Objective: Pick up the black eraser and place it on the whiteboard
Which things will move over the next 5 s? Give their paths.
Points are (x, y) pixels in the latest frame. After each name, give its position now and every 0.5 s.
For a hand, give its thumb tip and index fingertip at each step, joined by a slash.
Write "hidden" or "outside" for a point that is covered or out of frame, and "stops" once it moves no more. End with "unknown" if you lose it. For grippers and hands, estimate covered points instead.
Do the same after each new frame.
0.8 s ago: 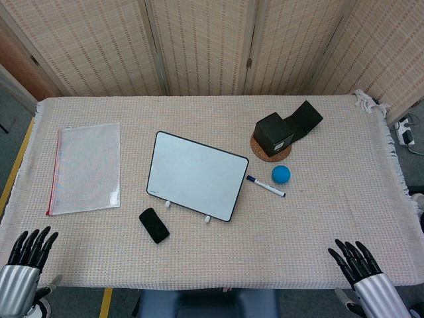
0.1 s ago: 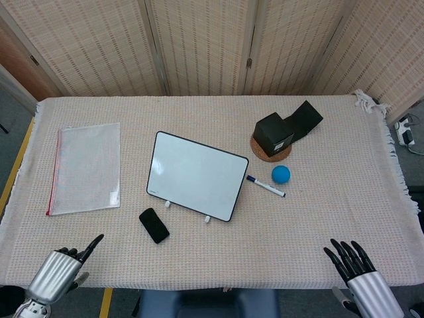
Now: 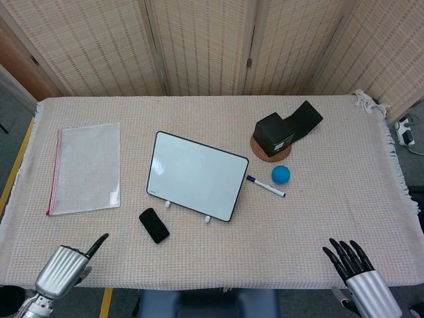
black eraser: (154, 225) (154, 225) (154, 225) (154, 225) (154, 225) (150, 229) (150, 230) (168, 213) (187, 195) (189, 184) (190, 175)
left robot hand: (91, 267)/(108, 234) (114, 250)/(135, 224) (131, 241)/(150, 221) (144, 235)/(160, 218) (148, 233)/(165, 217) (144, 234)/(162, 219) (144, 235)/(164, 219) (162, 218)/(178, 202) (180, 201)/(193, 184) (183, 192)/(194, 173) (185, 185)/(197, 163)
right robot hand: (333, 287)/(323, 248) (337, 279)/(329, 239) (339, 272)/(334, 232) (341, 265)/(337, 225) (343, 263)/(341, 222) (344, 262)/(342, 221) (343, 262)/(341, 222) (344, 263)/(342, 222) (344, 263)/(343, 222) (348, 261)/(348, 220) (351, 259)/(352, 218)

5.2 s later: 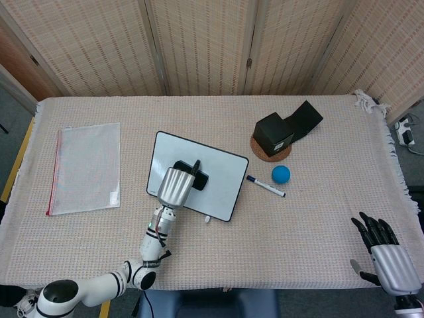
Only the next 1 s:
left robot hand: (186, 186)/(199, 160) (185, 191)/(200, 158) (148, 217)/(158, 177)
right robot hand: (351, 260)/(352, 219) (350, 262)/(351, 220) (342, 270)/(338, 229)

